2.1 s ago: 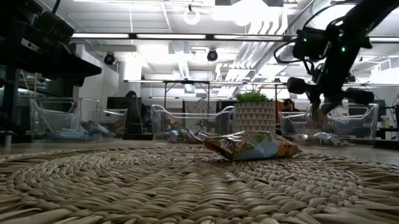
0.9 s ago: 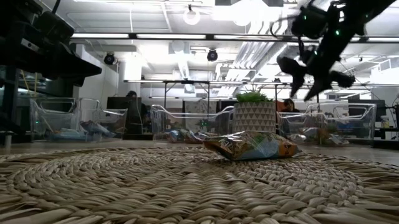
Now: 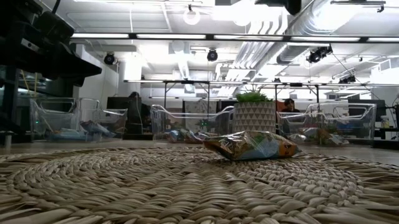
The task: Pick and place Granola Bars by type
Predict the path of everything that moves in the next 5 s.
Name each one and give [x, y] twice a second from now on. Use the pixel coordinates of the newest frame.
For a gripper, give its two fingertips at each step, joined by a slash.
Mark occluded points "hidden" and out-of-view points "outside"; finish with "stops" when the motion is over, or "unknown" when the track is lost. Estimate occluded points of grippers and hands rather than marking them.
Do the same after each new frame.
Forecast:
orange and blue granola bar: [252, 146] [252, 146] [252, 146] [252, 146] [252, 146] [252, 146] [255, 147] [258, 147] [254, 147] [233, 131] hidden
robot's right gripper: outside/[254, 6] outside [222, 6]/[214, 22] [240, 53]/[220, 57] [265, 126]/[240, 119] [270, 151]/[246, 142] [283, 154]/[255, 147] [296, 169]/[267, 163] [291, 171]/[274, 167] [278, 164]/[267, 161] [190, 71]/[188, 73]

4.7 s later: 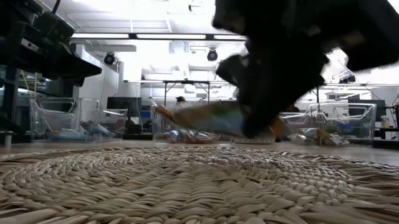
orange and blue granola bar: [220, 121] hidden hidden hidden [277, 7] [312, 34] [324, 75] [329, 106] [327, 122] [325, 129] [325, 131]
robot's right gripper: [251, 140]/[243, 139] [159, 15]/[161, 20] outside outside [276, 15]/[280, 13] [320, 39]/[325, 37] [324, 79]/[329, 79] [319, 107]/[324, 107] [318, 119]/[323, 119] [321, 130]/[327, 130] [319, 130]/[329, 130]

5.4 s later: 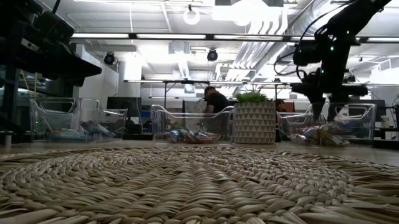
robot's right gripper: [316, 122]/[329, 123] [303, 94]/[311, 95] [279, 75]/[279, 75] [264, 26]/[264, 26] [295, 1]/[295, 1] outside outside outside outside [340, 28]/[340, 28] [324, 49]/[324, 49]

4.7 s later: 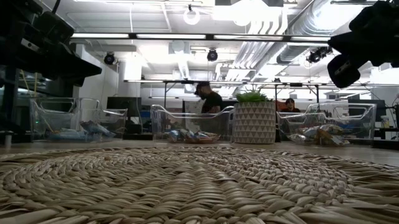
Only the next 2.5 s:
robot's right gripper: [331, 42]/[331, 42] [318, 59]/[318, 59] [311, 78]/[311, 78] [311, 74]/[311, 74] stops

